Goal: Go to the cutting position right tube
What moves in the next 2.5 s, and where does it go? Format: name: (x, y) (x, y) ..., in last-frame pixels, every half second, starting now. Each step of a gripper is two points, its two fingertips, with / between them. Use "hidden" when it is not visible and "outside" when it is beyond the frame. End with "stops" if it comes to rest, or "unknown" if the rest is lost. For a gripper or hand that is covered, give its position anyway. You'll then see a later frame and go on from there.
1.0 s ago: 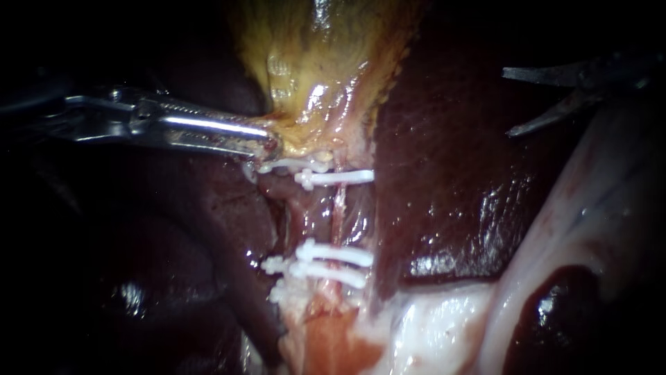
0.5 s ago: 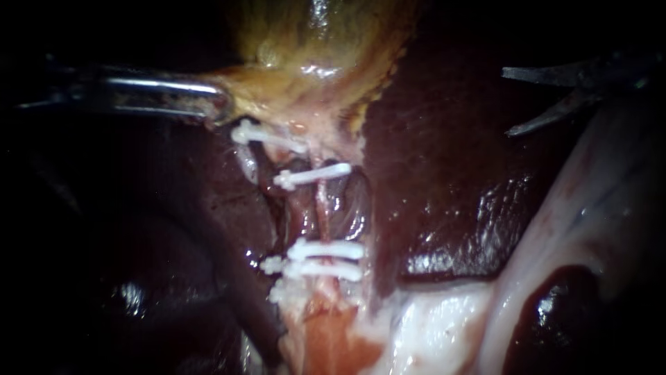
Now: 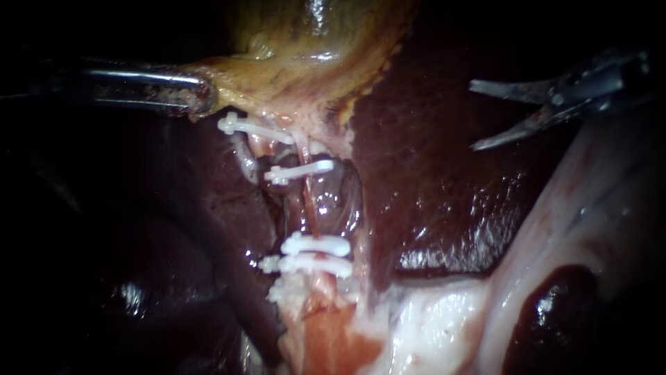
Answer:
thin red tube with white clips: (313, 221) (313, 221) (312, 220) (309, 218) (304, 220) (292, 223)
right gripper: (470, 84)/(471, 147) (374, 151)/(371, 214) (317, 184)/(313, 237) (276, 183)/(270, 230) (245, 181)/(238, 227) (223, 192)/(219, 240)

